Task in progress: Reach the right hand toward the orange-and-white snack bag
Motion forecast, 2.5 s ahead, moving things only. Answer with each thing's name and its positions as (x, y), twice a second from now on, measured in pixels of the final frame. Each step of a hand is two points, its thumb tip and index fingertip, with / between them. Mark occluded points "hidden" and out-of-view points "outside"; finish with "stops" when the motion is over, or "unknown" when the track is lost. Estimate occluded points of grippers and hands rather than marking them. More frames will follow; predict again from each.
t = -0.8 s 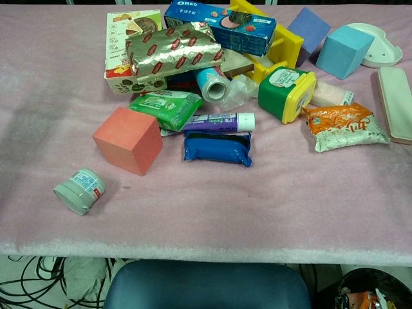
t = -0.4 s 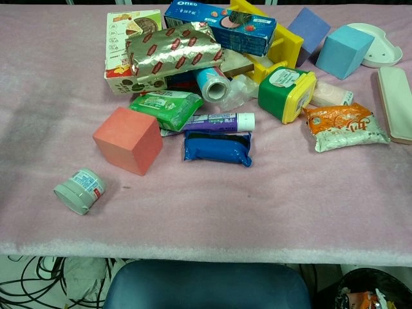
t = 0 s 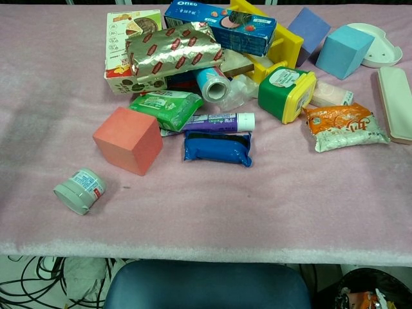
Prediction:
orange-and-white snack bag: (346, 127) (346, 127) (346, 127) (348, 122) (354, 103) hidden
black and silver robot hand: outside (364, 148)/(347, 58) (352, 147)/(339, 83) (339, 138)/(333, 102) (337, 110)/(339, 80) outside

